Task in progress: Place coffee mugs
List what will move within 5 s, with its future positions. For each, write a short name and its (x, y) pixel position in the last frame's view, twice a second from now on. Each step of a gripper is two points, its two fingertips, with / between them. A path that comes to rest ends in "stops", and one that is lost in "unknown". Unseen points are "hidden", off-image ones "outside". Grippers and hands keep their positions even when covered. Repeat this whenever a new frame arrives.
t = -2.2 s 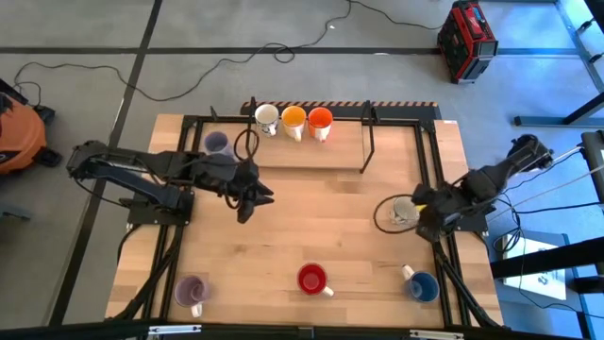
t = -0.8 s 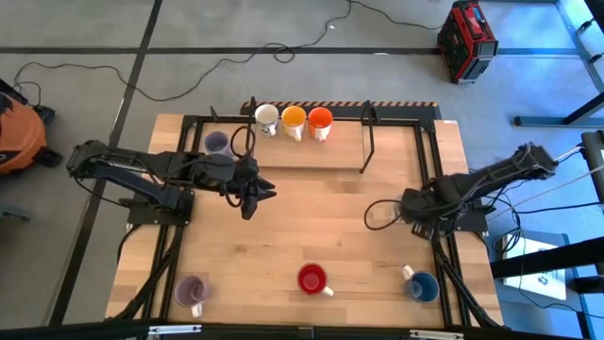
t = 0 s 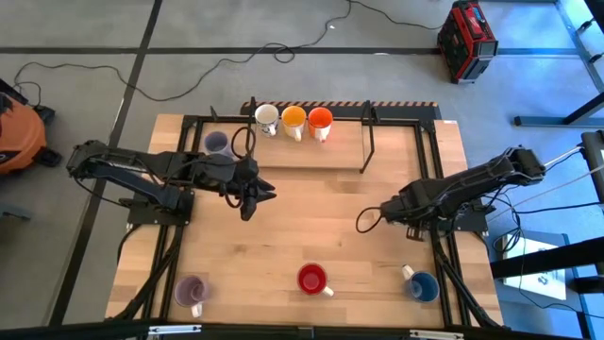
white patterned mug: hidden hidden (368, 209) (368, 209) (368, 209) (362, 208) (357, 208) (338, 170) (336, 144) (339, 134) (341, 130)
robot's left gripper: (275, 189)/(276, 195) (274, 191)/(275, 197) (270, 192)/(270, 199) (266, 190)/(266, 196) (267, 185)/(268, 191) (267, 183)/(268, 190) (264, 183)/(265, 189) (249, 177)/(249, 184) stops
robot's right gripper: (419, 221)/(421, 211) (390, 228)/(392, 220) (384, 231)/(389, 222) (378, 232)/(384, 219) (374, 226)/(378, 218) (375, 224)/(376, 222) (366, 221)/(367, 219) (340, 192)/(342, 190) (336, 156)/(339, 156) (341, 144)/(344, 143) (341, 144)/(343, 144)

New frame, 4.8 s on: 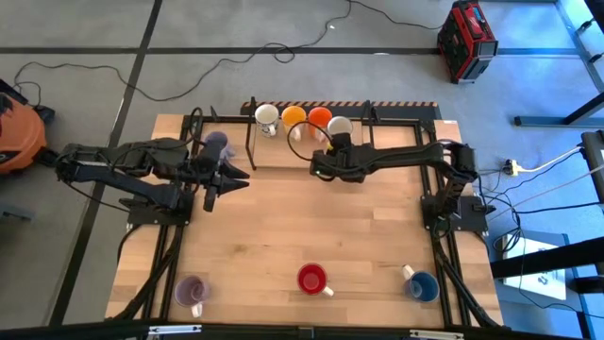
robot's right gripper: (339, 144)/(341, 144) (341, 142)/(343, 141) (344, 137)/(347, 137) (342, 136)/(344, 136) (341, 135)/(343, 135) (340, 135)/(344, 136) (342, 135)/(350, 135) (340, 137)/(349, 135) (334, 144)/(339, 136) (337, 138)/(340, 130) (341, 131)/(344, 123)

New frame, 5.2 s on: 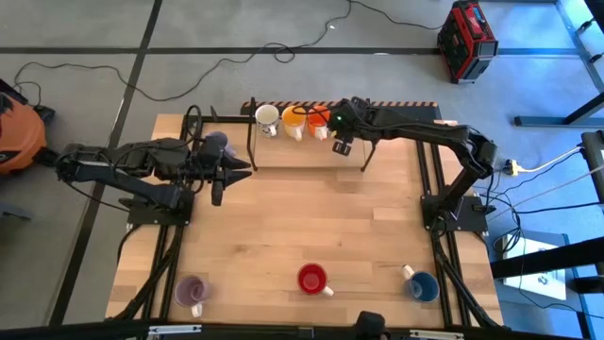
red and white mug: (313, 279) (313, 279) (313, 279) (313, 279) (313, 279) (313, 279) (311, 280) (311, 262) (319, 224) (332, 190) (338, 179)
robot's left gripper: (251, 166)/(252, 173) (251, 166)/(252, 173) (251, 178)/(251, 185) (265, 216)/(263, 222) (262, 238)/(259, 245) (259, 243)/(257, 250) (258, 242)/(256, 250) (241, 225)/(237, 233) (238, 213)/(234, 220) stops
robot's right gripper: (339, 129)/(343, 121) (334, 129)/(338, 121) (308, 217)/(310, 207) (327, 292)/(332, 278) (331, 307)/(336, 293) (321, 298)/(326, 288) (322, 293)/(323, 291) (321, 276)/(322, 274) (327, 241)/(329, 240) (335, 203)/(337, 201) (342, 186)/(344, 185)

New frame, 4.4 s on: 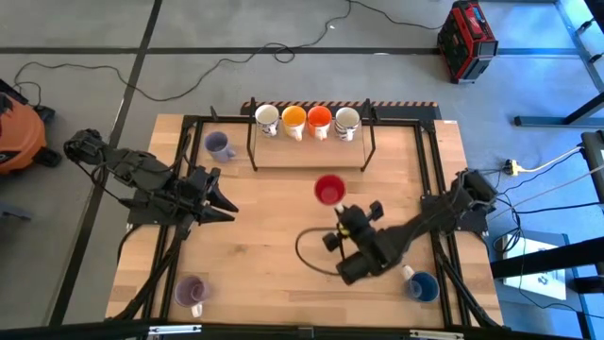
red and white mug: (330, 192) (336, 181) (343, 171) (347, 159) (349, 151) stops
robot's left gripper: (238, 212)/(235, 219) (238, 211)/(235, 219) (239, 210)/(236, 218) (243, 193)/(242, 200) (243, 185)/(243, 193) stops
robot's right gripper: (335, 209)/(337, 208) (341, 186)/(343, 185) (346, 186)/(348, 185) (347, 176)/(349, 175) (348, 162)/(350, 162) (346, 165)/(348, 165) (348, 165)/(350, 165) (346, 166)/(352, 166) (345, 170)/(353, 169) (347, 172)/(356, 170) (348, 187)/(359, 182)

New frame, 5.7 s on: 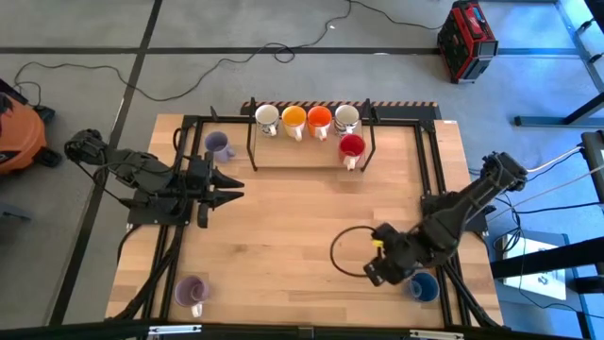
blue mug with white handle: (421, 285) hidden hidden hidden (372, 252) (324, 230) stops
robot's right gripper: (374, 270)/(384, 263) (403, 294)/(417, 290) (403, 287)/(415, 283) (403, 283)/(403, 283) (364, 267)/(364, 267) (331, 245)/(331, 245) (331, 242)/(331, 242) (333, 244)/(332, 243) (337, 243)/(333, 234) (342, 266)/(347, 257) (327, 266)/(335, 261)

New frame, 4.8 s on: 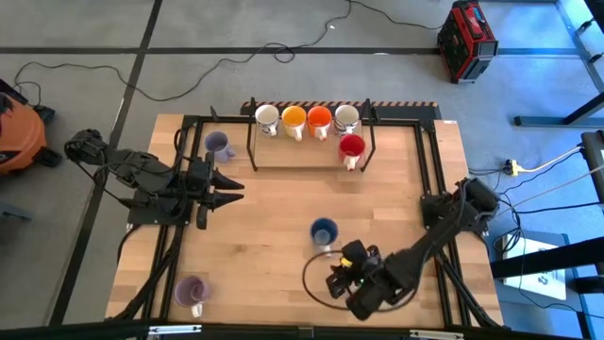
blue mug with white handle: (324, 233) (324, 232) (324, 232) (323, 229) (323, 226) (323, 222) (322, 218) (321, 215) (322, 198) (323, 181) (324, 164)
robot's right gripper: (332, 268)/(340, 263) (321, 258)/(329, 253) (319, 258)/(327, 252) (317, 247)/(324, 243) (324, 246)/(331, 243) (317, 247)/(328, 240) (320, 236)/(327, 233) (324, 234)/(326, 233) (326, 226)/(327, 225) (325, 201)/(327, 200) (324, 182)/(326, 182)

